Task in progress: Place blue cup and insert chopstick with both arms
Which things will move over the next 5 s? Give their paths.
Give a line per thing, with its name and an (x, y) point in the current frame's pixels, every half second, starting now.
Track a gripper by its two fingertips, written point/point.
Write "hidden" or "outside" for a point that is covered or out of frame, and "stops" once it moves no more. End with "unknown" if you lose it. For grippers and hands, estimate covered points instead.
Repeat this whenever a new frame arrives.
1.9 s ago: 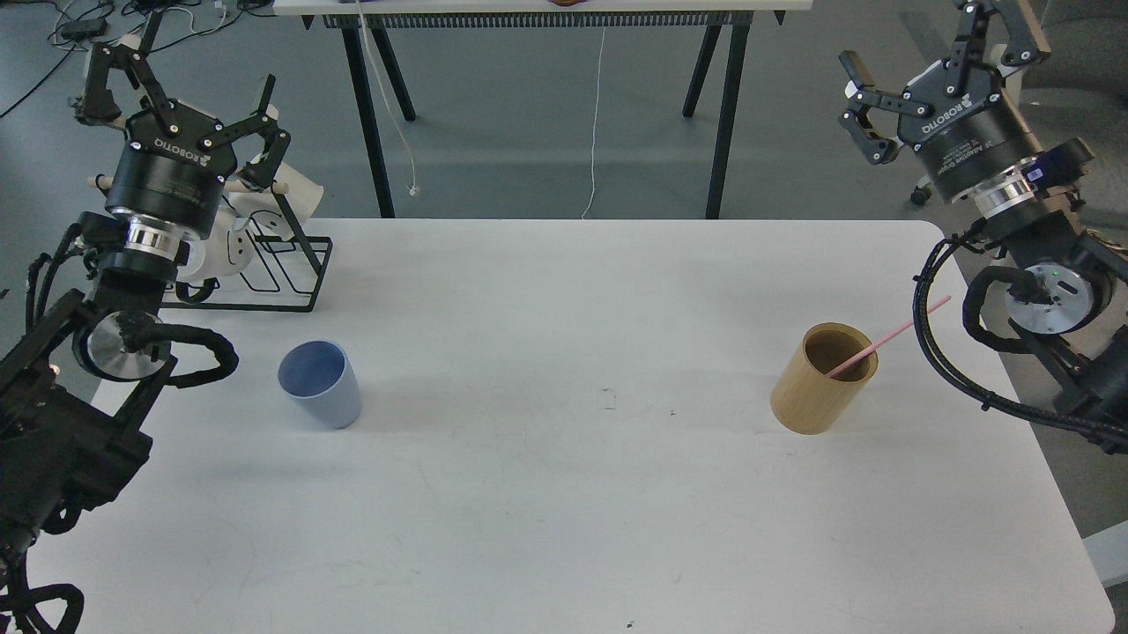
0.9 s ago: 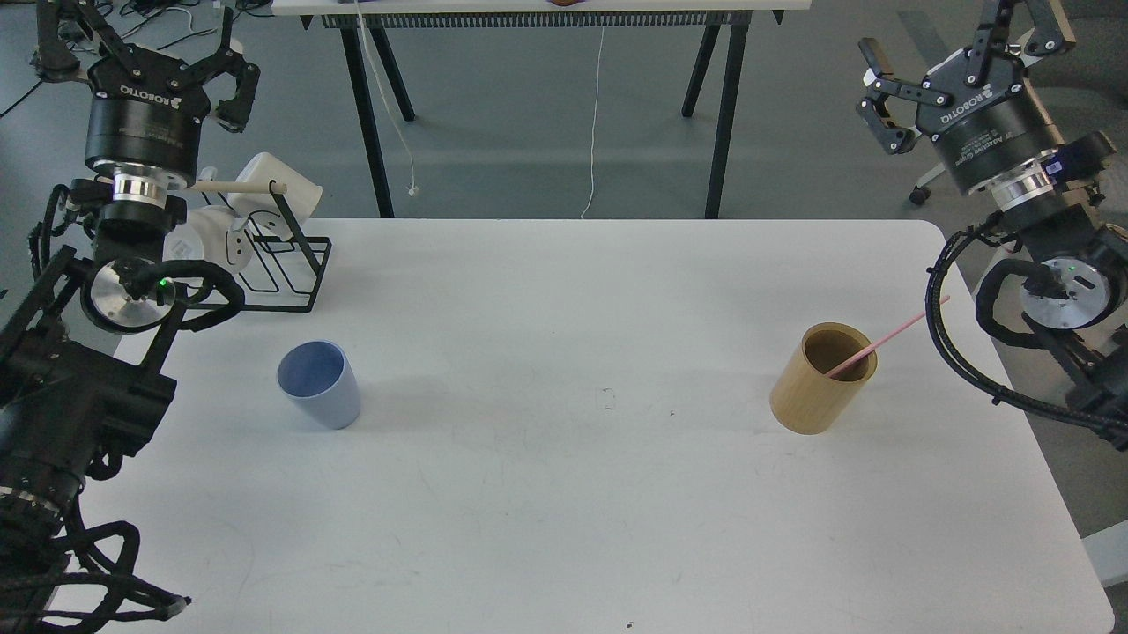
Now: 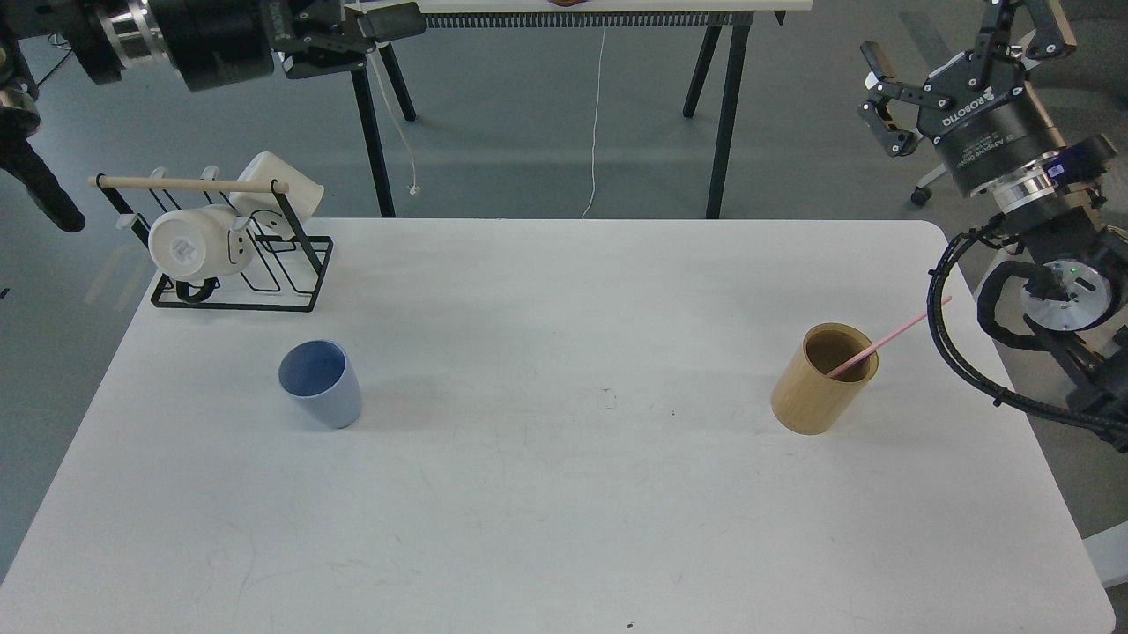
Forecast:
blue cup: (321, 384) (321, 384) (321, 384) (321, 384) (321, 384) (321, 384) (314, 389) (363, 365) (486, 319) (536, 319) (534, 366)
robot's left gripper: outside/(418, 19) (453, 297)/(402, 252) (385, 343)/(343, 289) (319, 354)/(275, 304) (315, 359)/(268, 316) (309, 376)/(278, 348) (284, 365)/(284, 365) (348, 288)/(348, 288) (593, 267)/(593, 267) (530, 289)/(530, 289) (540, 340)/(540, 340)
robot's right gripper: outside/(874, 40) outside/(876, 44) outside/(887, 51) outside/(890, 53) outside/(895, 64) outside/(900, 67) (989, 2)/(896, 74) outside/(924, 64) outside/(1037, 23) outside/(1037, 25) outside/(1047, 32)

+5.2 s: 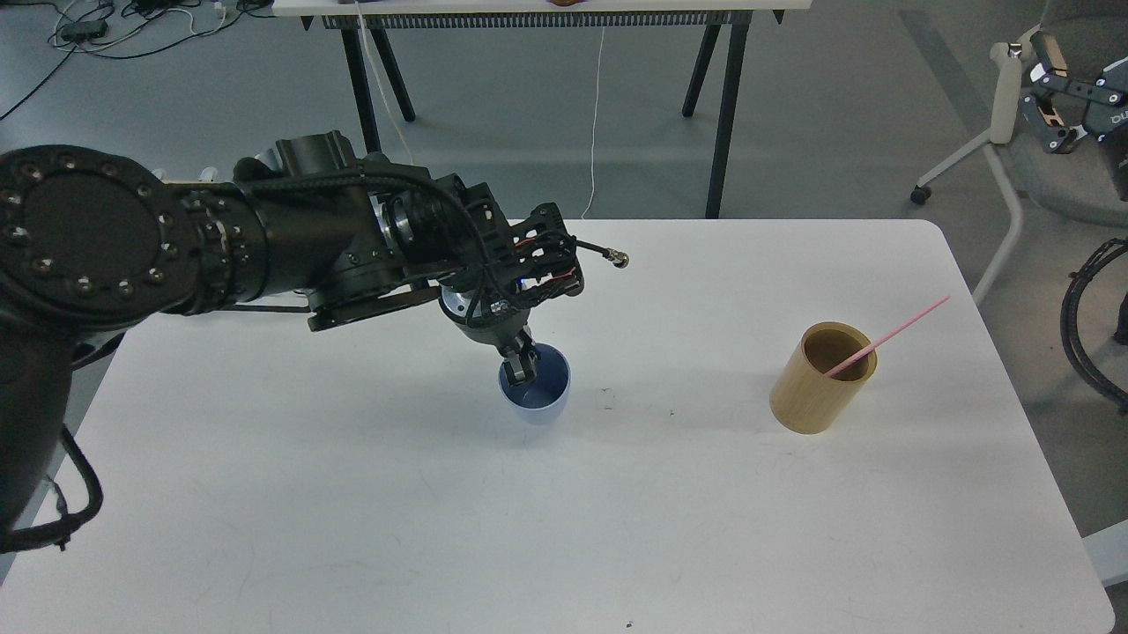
blue cup: (534, 382) (531, 408) stops
pink chopstick: (871, 347) (871, 347) (871, 347) (871, 347) (871, 347) (871, 347) (871, 347) (871, 347) (870, 346) (867, 340) (873, 285)
robot's left gripper: (529, 348)/(529, 348) (525, 377)/(523, 369) (561, 385)/(544, 338) (667, 215)/(621, 196) outside outside outside outside outside outside outside
robot's right gripper: outside/(1046, 32) outside/(1045, 33) outside/(1045, 36) outside (992, 91)/(1040, 98) (1022, 221)/(1077, 217) (959, 284)/(990, 287) (940, 299)/(958, 301) (933, 306)/(944, 307) (923, 301)/(923, 301) (962, 257)/(962, 257)

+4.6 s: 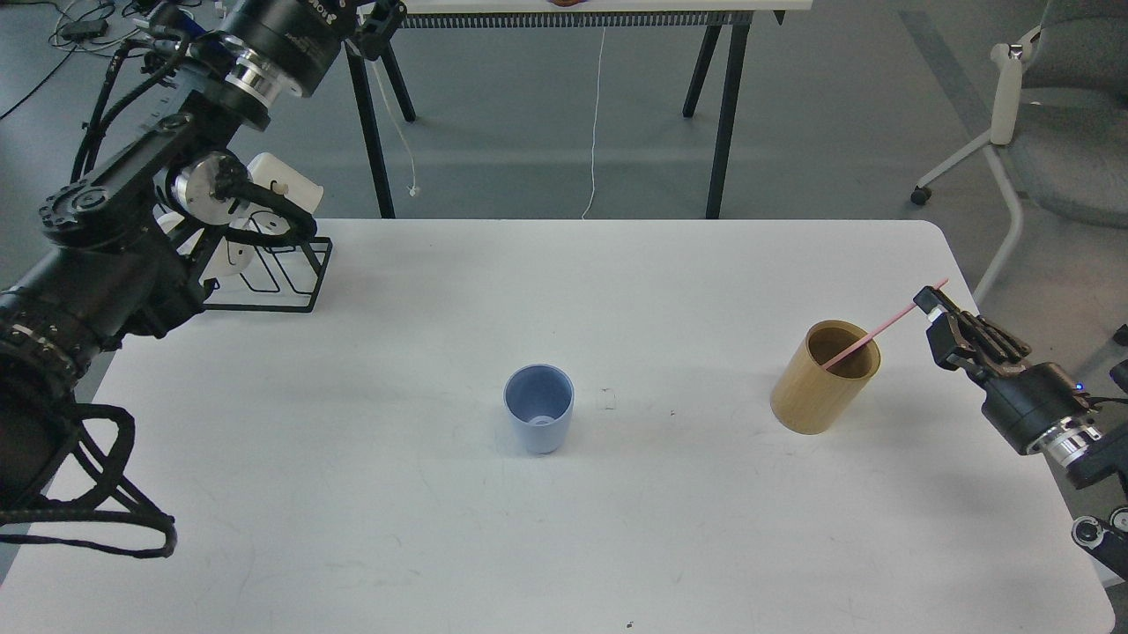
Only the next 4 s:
pink chopstick: (869, 336) (875, 265) (880, 193) (703, 222) (592, 270) (560, 305) (541, 334) (515, 359) (521, 357)
robot's left gripper: outside outside outside/(398, 55) (314, 54)/(355, 120) (312, 67)/(354, 132) (311, 77)/(353, 142) (313, 79)/(355, 144) (312, 75)/(354, 140) (316, 21)/(362, 92)
robot's right gripper: (926, 295)/(926, 295) (981, 231)/(981, 231) (976, 123)/(976, 123) (732, 154)/(732, 154) (602, 209)/(602, 209) (561, 226)/(561, 226) (554, 270)/(566, 258) (546, 265)/(585, 230) outside/(809, 12)

